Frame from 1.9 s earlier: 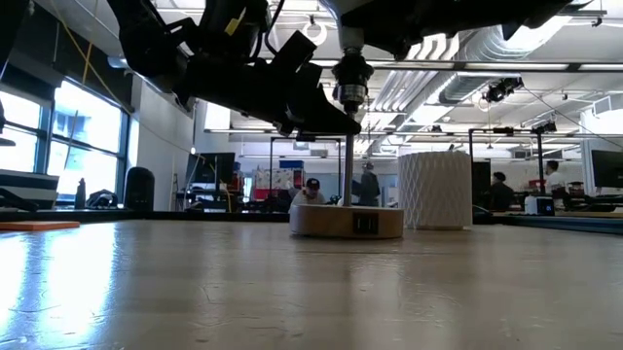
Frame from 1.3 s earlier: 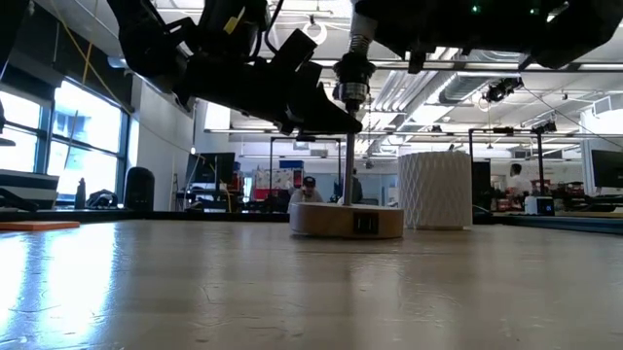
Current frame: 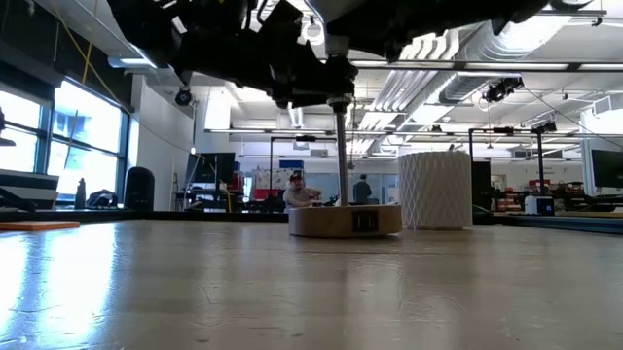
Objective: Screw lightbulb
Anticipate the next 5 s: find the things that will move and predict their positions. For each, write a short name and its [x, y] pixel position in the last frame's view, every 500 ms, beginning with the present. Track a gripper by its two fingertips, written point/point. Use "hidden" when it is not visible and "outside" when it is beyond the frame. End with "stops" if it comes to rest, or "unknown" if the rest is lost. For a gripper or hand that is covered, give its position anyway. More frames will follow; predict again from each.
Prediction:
white light bulb: [337, 17] [334, 18] [343, 20] [344, 22] [340, 24] [337, 24] [339, 25] [347, 25] [348, 25] [344, 26] [340, 26]
robot's left gripper: [345, 94]/[352, 86] [349, 90]/[354, 86] [343, 89]/[351, 85] [341, 96]/[356, 87] [335, 95]/[339, 85] [344, 91]/[342, 79] [346, 92]/[349, 84] [340, 87]/[351, 80] [342, 93]/[357, 83] [317, 83]/[330, 77] [297, 75]/[308, 71]
robot's right gripper: [329, 33]/[332, 42] [330, 42]/[332, 51] [337, 52]/[342, 62] [331, 55]/[338, 64] [331, 54]/[337, 63] [328, 52]/[334, 61] [330, 58]/[336, 67] [337, 56]/[346, 65] [337, 56]/[346, 65] [334, 60]/[345, 71] [341, 51]/[350, 61]

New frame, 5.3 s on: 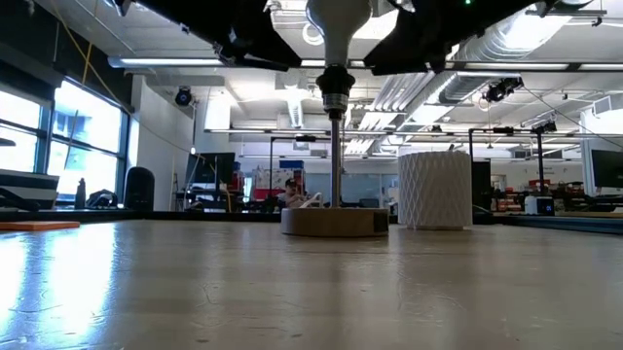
robot's left gripper: [286, 65]/[297, 63] [281, 66]/[288, 58] [281, 13]/[281, 13] outside outside outside outside outside outside outside [298, 1]/[298, 1]
robot's right gripper: [366, 64]/[374, 72] [390, 80]/[395, 89] [394, 58]/[395, 59] [379, 48]/[379, 48] [376, 47]/[376, 47] [375, 48]/[375, 48] [375, 47]/[375, 47] [374, 46]/[374, 46] [376, 30]/[376, 30] outside [377, 11]/[377, 11]

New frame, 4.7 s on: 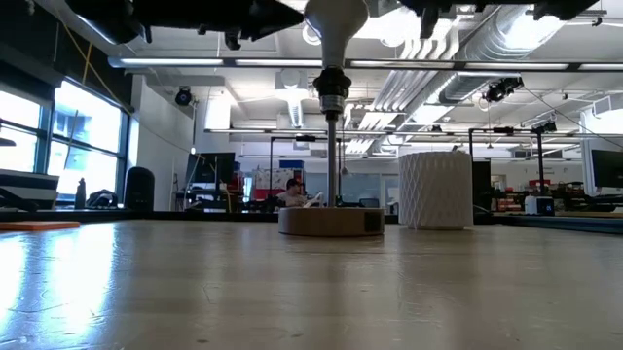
robot's left gripper: [301, 16]/[301, 16] outside [296, 17]/[296, 17] [296, 5]/[296, 5] [288, 19]/[288, 19] [295, 29]/[295, 29] [295, 4]/[295, 4] [287, 42]/[287, 42] [296, 14]/[296, 14] [297, 4]/[297, 4] [291, 35]/[291, 35]
robot's right gripper: outside [367, 20]/[367, 20] outside [365, 12]/[365, 12] [376, 4]/[376, 4] outside [368, 23]/[368, 23] outside outside [369, 20]/[369, 20] outside

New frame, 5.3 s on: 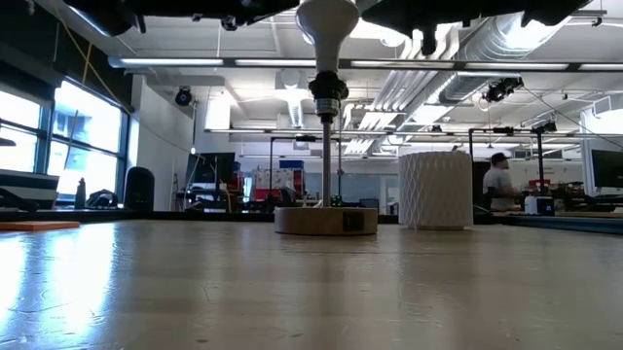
robot's left gripper: [298, 2]/[298, 2] [290, 30]/[290, 30] [295, 22]/[295, 22] [292, 4]/[292, 4] [287, 42]/[287, 42] [296, 15]/[296, 15] [295, 10]/[295, 10] [293, 41]/[293, 41] [291, 11]/[291, 11] [281, 28]/[281, 28] [291, 39]/[291, 39]
robot's right gripper: [364, 16]/[364, 16] [366, 1]/[366, 1] outside [367, 18]/[367, 18] outside [352, 3]/[352, 3] [369, 16]/[369, 16] outside [354, 8]/[354, 8] [366, 4]/[366, 4] outside

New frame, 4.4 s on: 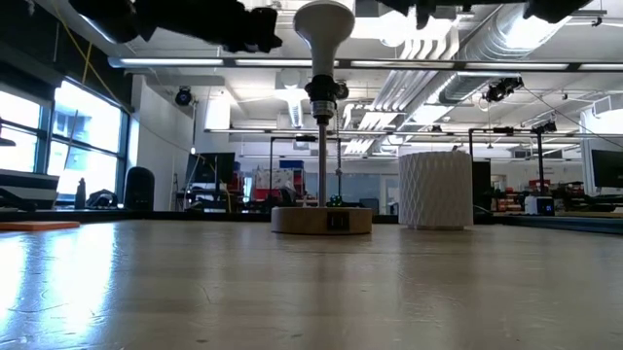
robot's left gripper: [280, 40]/[280, 40] [293, 28]/[293, 28] [292, 11]/[292, 11] [287, 46]/[287, 46] [291, 25]/[291, 25] [281, 25]/[281, 25] [295, 41]/[295, 41] [286, 16]/[286, 16] [290, 49]/[290, 49] [295, 18]/[295, 18] [288, 36]/[288, 36]
robot's right gripper: outside outside [359, 14]/[359, 14] outside [344, 10]/[344, 10] [360, 0]/[360, 0] [347, 1]/[347, 1] [366, 6]/[366, 6] outside [359, 24]/[359, 24] [363, 3]/[363, 3]

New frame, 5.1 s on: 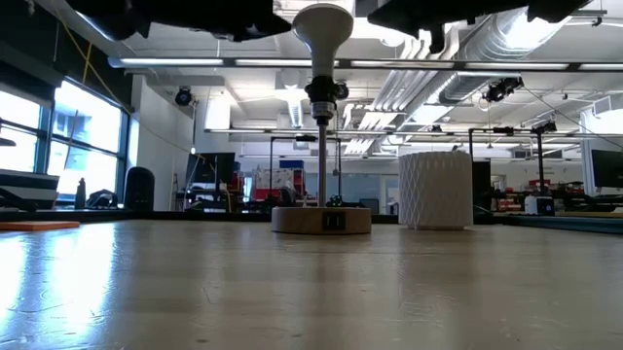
robot's left gripper: [289, 25]/[289, 25] [290, 45]/[290, 45] [289, 17]/[289, 17] [294, 45]/[294, 45] [291, 72]/[291, 72] [275, 130]/[275, 130] [269, 21]/[269, 21] [277, 20]/[277, 20] [289, 34]/[289, 34] [297, 11]/[297, 11] [286, 27]/[286, 27]
robot's right gripper: [369, 18]/[369, 18] outside [359, 18]/[359, 18] [344, 11]/[344, 11] outside [395, 92]/[395, 92] [359, 32]/[359, 32] outside [351, 12]/[351, 12] [351, 36]/[351, 36] [363, 0]/[363, 0]

